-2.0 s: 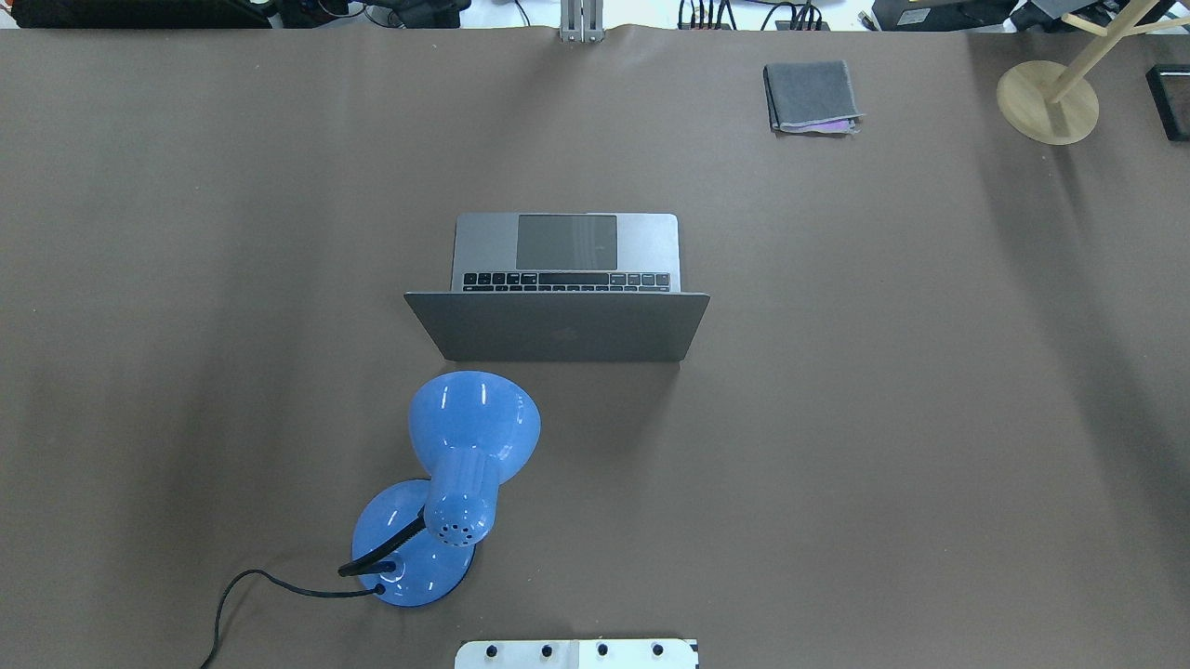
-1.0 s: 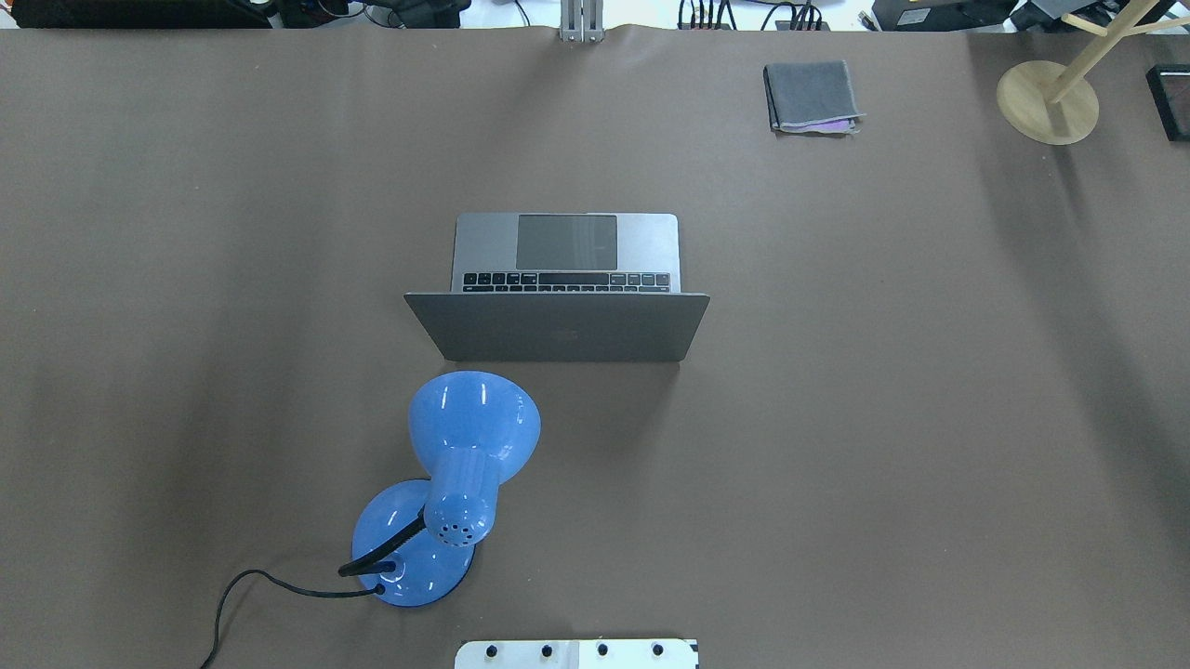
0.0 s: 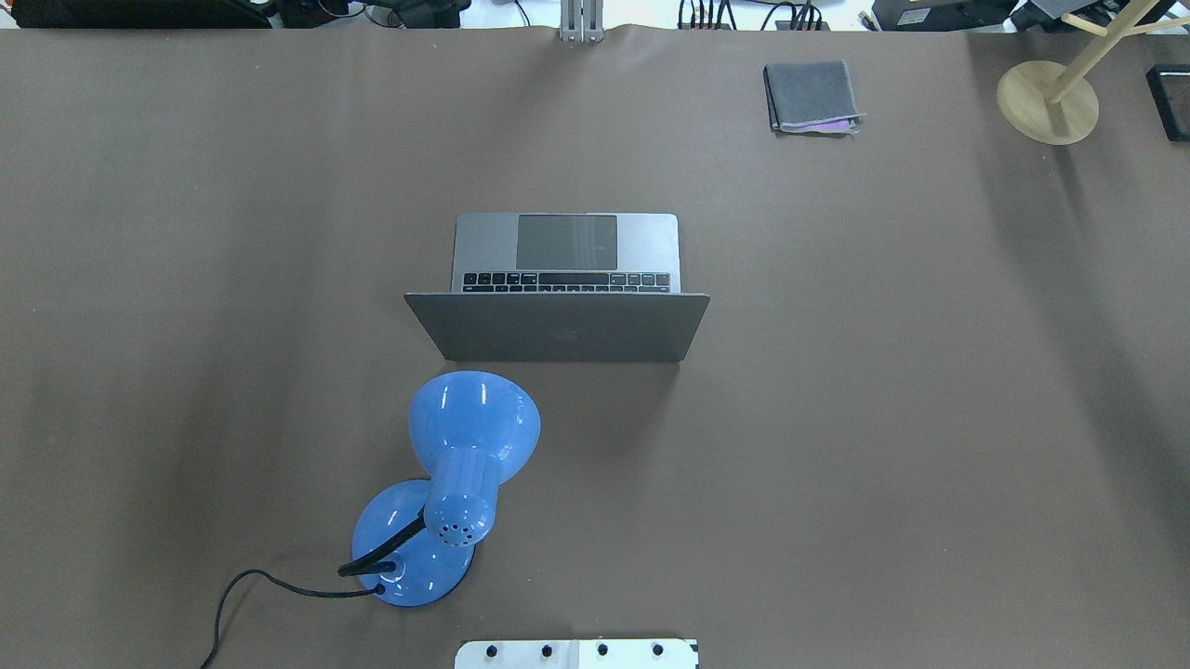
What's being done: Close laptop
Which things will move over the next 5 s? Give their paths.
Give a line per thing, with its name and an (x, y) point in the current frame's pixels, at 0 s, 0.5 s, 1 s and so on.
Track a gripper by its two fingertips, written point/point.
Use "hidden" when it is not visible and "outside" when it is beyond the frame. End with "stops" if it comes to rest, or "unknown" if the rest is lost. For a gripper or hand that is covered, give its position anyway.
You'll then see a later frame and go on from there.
robot's left gripper: outside outside outside (86, 220)/(156, 214) (230, 292)/(296, 275) (291, 337)/(359, 316) (354, 379)/(423, 355) (406, 402)/(463, 382) (468, 387)/(468, 387) (494, 356)/(494, 356) (490, 286)/(490, 286)
robot's right gripper: outside outside (1108, 164)/(1167, 158) (1017, 214)/(1072, 214) (921, 296)/(987, 300) (822, 353)/(891, 361) (718, 397)/(789, 407) (675, 413)/(733, 421) (664, 409)/(665, 409) (641, 374)/(641, 374) (621, 313)/(621, 313)

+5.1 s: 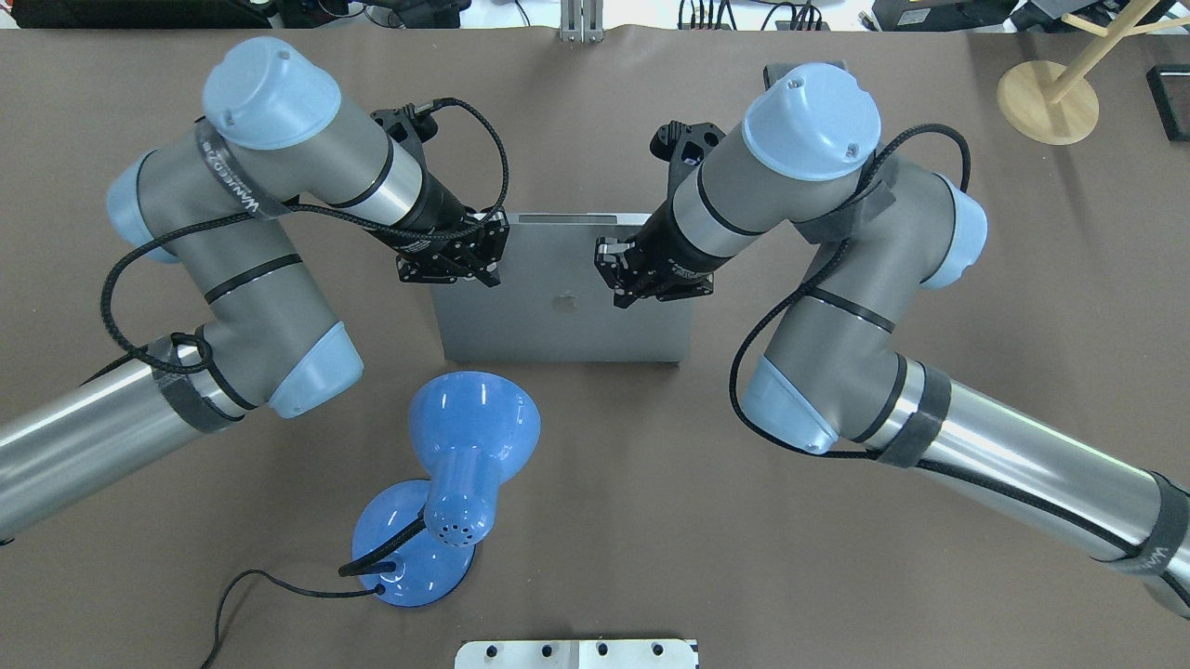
robot's left gripper: (492, 282)/(492, 282) (501, 267)/(501, 267) (494, 253)/(494, 253) (495, 252)/(495, 252) (503, 237)/(503, 237) (506, 209)/(506, 209) (457, 196)/(486, 181) (283, 167)/(354, 144) (14, 153)/(101, 153) outside outside
robot's right gripper: (619, 305)/(619, 305) (611, 254)/(611, 254) (616, 248)/(616, 248) (606, 233)/(606, 233) (605, 211)/(605, 211) (611, 174)/(627, 181) (700, 119)/(765, 142) (911, 109)/(987, 113) (1107, 150)/(1182, 135) outside outside

